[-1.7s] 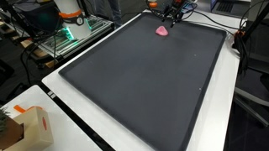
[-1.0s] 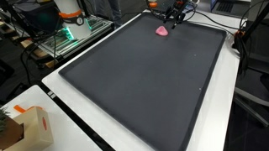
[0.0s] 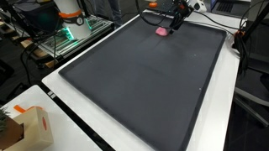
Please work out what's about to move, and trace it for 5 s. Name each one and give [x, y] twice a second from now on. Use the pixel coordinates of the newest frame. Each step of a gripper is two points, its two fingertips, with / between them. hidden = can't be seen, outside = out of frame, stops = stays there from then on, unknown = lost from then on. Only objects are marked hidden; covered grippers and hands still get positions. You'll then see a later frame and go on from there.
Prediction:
gripper: [171, 34]/[171, 28] [168, 36]/[173, 31] [165, 34]/[175, 30] [161, 35]/[174, 33] [157, 32]/[171, 32] [154, 33]/[168, 34] [151, 32]/[164, 34] [150, 31]/[162, 32] [148, 32]/[160, 33] [147, 32]/[159, 34] [146, 30]/[158, 31]

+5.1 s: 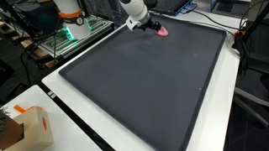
gripper: [145, 30]/[157, 31] [147, 27]/[160, 25] [155, 24]/[168, 19] [161, 22]/[172, 16] [161, 22]/[172, 16] [158, 26]/[165, 18] [159, 31]/[163, 24] [162, 33]/[164, 28] [164, 32]/[164, 31] stops

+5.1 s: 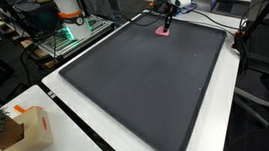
gripper: [165, 32]/[165, 30] [166, 30]/[168, 24] [168, 25]/[168, 19] [172, 26]/[167, 20] [175, 27]/[168, 22] [175, 26]/[167, 22] [176, 28]/[168, 23] [178, 29]/[169, 24] [177, 30]/[172, 24] [175, 32]/[175, 26] [176, 34]/[181, 27]

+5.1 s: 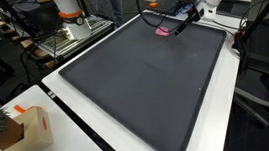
gripper: [176, 35]/[182, 28] [173, 34]/[184, 29] [164, 35]/[177, 32] [155, 33]/[169, 32] [151, 34]/[165, 34] [149, 33]/[163, 33] [148, 32]/[162, 32] [149, 30]/[163, 30] [151, 23]/[165, 23] [154, 16]/[169, 17] [159, 9]/[175, 9]

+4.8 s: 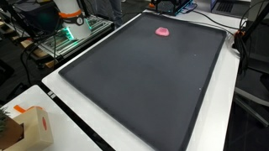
gripper: [157, 11]/[173, 12] [159, 9]/[175, 9] [156, 18]/[171, 19] [155, 24]/[168, 25] [156, 28]/[168, 29] [159, 31]/[166, 31] [162, 31]/[163, 31] [162, 32]/[163, 32] [160, 31]/[164, 32] [156, 28]/[167, 30] [155, 24]/[168, 27]

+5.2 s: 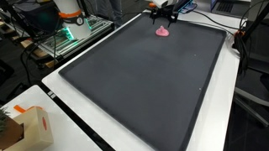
gripper: [154, 24]/[168, 26] [156, 27]/[169, 28] [163, 33]/[173, 29] [166, 31]/[173, 26] [169, 30]/[171, 24] [169, 29]/[167, 24] [171, 27]/[165, 22] [171, 26]/[164, 23] [171, 27]/[164, 23] [172, 28]/[165, 24] [171, 30]/[166, 25]

